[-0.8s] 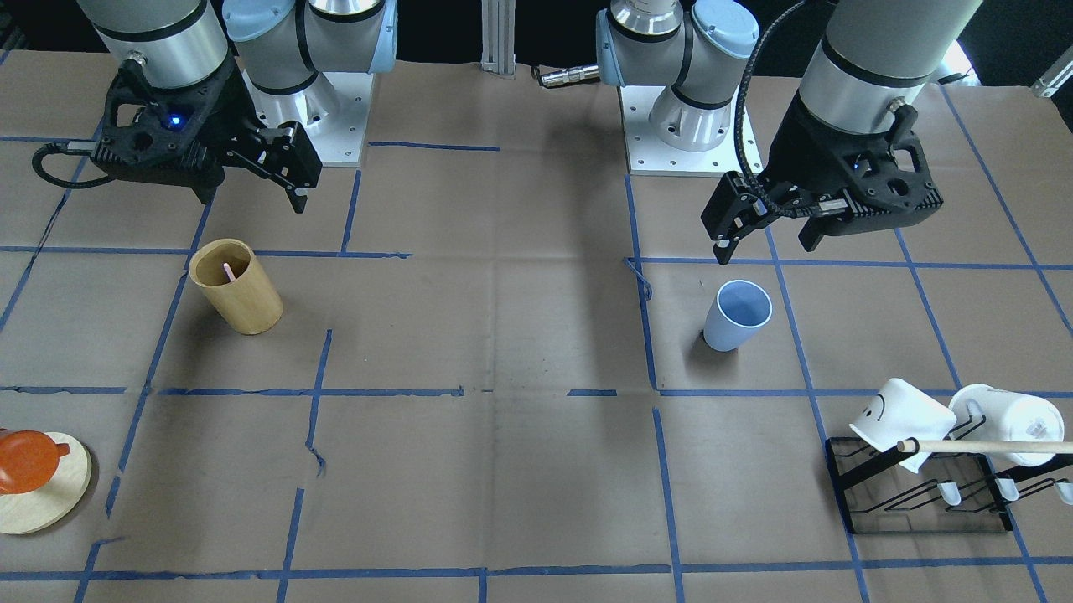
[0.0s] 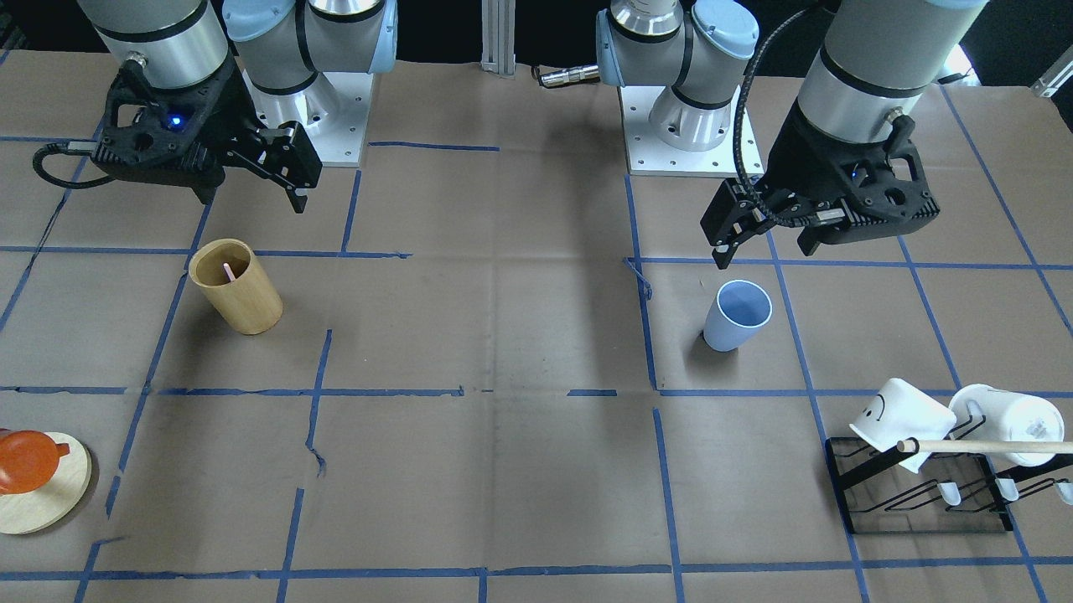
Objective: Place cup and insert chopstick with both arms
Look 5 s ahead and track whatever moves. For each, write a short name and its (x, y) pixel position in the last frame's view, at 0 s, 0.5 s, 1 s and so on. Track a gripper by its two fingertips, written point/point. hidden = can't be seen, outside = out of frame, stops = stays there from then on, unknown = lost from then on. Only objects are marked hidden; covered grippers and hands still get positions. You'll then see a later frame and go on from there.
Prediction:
light blue cup: (736, 315) (736, 315) (736, 315) (736, 315) (736, 315) (736, 315) (736, 315) (736, 315) (710, 334) (659, 363) (590, 367)
robot's left gripper: (800, 248)/(723, 260) (799, 247)/(722, 259) (795, 253)/(719, 265) (791, 247)/(715, 257) (762, 269)/(695, 275) (739, 299)/(679, 303) (732, 305)/(684, 308) (720, 314)/(695, 316) (712, 328)/(709, 328) (629, 360)/(626, 361) (505, 366)/(502, 367)
robot's right gripper: (299, 207)/(214, 198) (299, 207)/(214, 198) (299, 207)/(214, 198) (295, 210)/(210, 201) (240, 220)/(153, 221) (236, 248)/(157, 256) (260, 272)/(185, 283) (263, 278)/(203, 288) (251, 281)/(215, 287) (234, 285)/(227, 286) (217, 278)/(211, 279)

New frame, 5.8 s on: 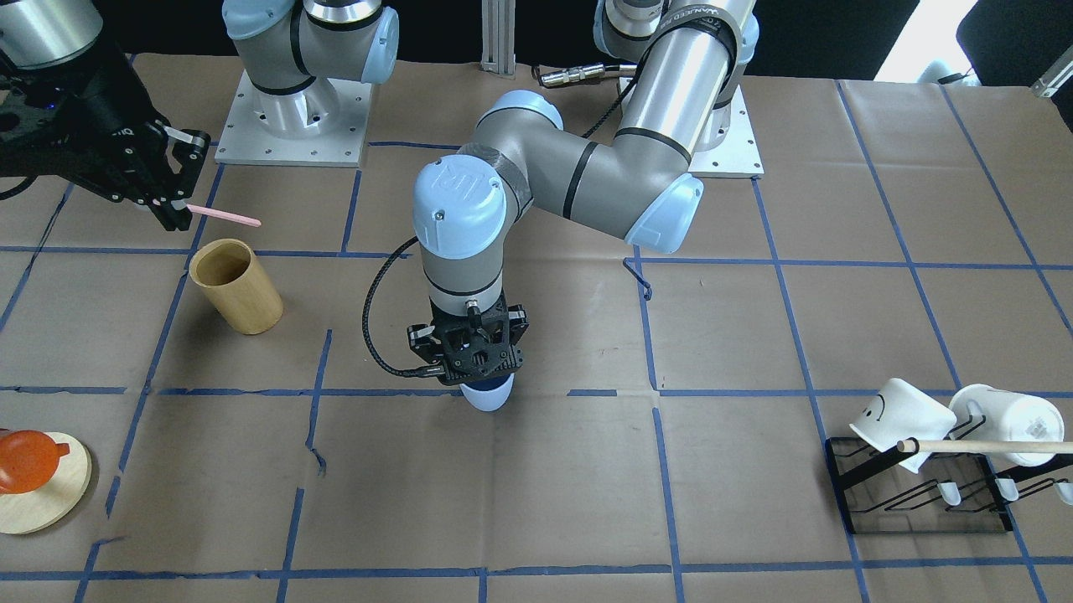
pink chopstick: (220, 214) (248, 230) (276, 246) hidden hidden hidden hidden hidden hidden (481, 389) (481, 389)
robot's left gripper: (492, 357)/(462, 363) (552, 330)/(479, 339) (676, 307)/(598, 312) (761, 261)/(683, 264) (784, 242)/(706, 248) stops
robot's right gripper: (183, 225)/(176, 226) (216, 225)/(209, 225) (228, 248)/(221, 248) (335, 321)/(328, 320) (452, 388)/(445, 387) (475, 415)/(468, 414) (470, 410)/(464, 409) (480, 411)/(443, 405) (418, 347)/(328, 340) (305, 246)/(216, 242) (281, 227)/(194, 220)

